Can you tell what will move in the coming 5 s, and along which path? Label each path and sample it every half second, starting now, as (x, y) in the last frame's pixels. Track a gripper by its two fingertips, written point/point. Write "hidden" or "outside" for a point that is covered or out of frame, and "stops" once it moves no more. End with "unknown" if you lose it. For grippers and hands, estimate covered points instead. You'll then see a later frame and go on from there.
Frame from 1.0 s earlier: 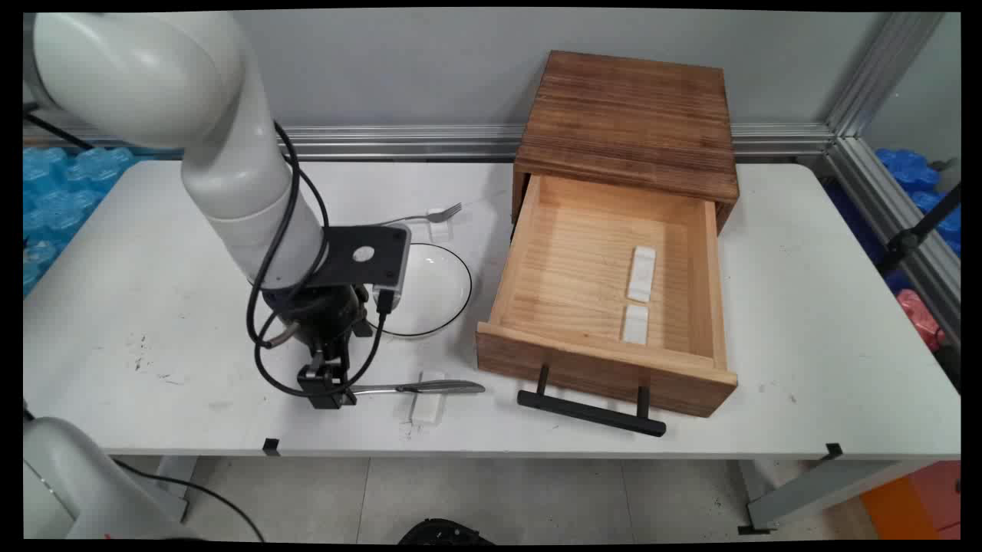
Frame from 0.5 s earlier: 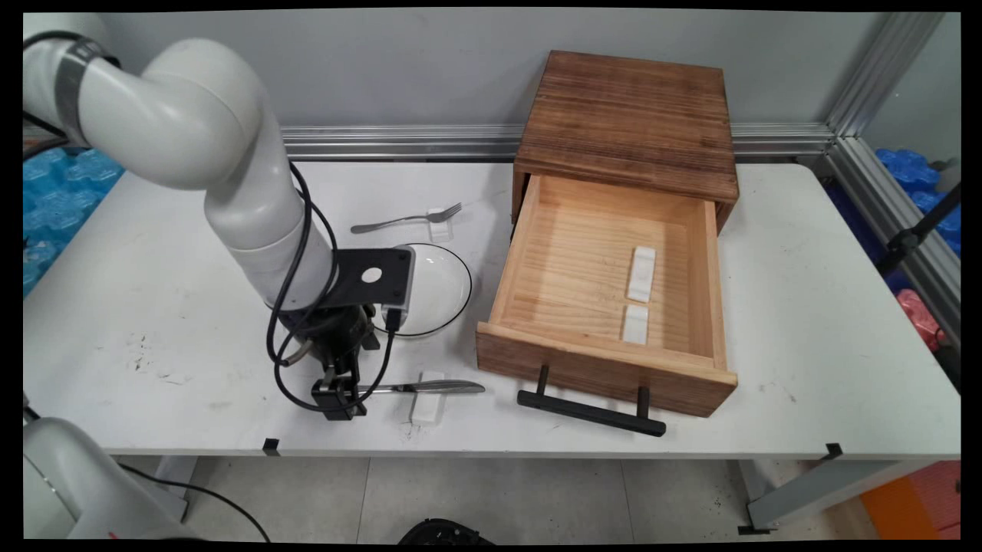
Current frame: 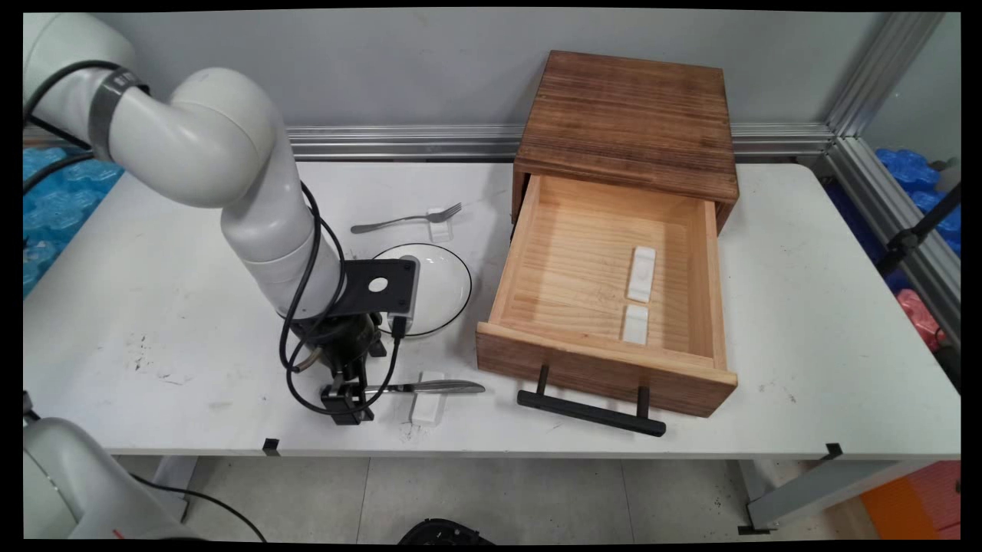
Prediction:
silver table knife: (404, 388) (403, 389) (402, 389) (403, 388) (399, 378) (425, 346) (462, 308) (529, 277) (592, 269) (617, 287) (614, 310)
black robot gripper: (359, 420)/(371, 354) (361, 410)/(369, 367) (363, 400)/(367, 380) (364, 395)/(367, 382) (357, 383)/(360, 370) (382, 352)/(384, 340) (419, 316)/(421, 304) (489, 286)/(489, 273) (555, 275)/(555, 262) (581, 288)/(583, 276) (580, 310)/(583, 297)

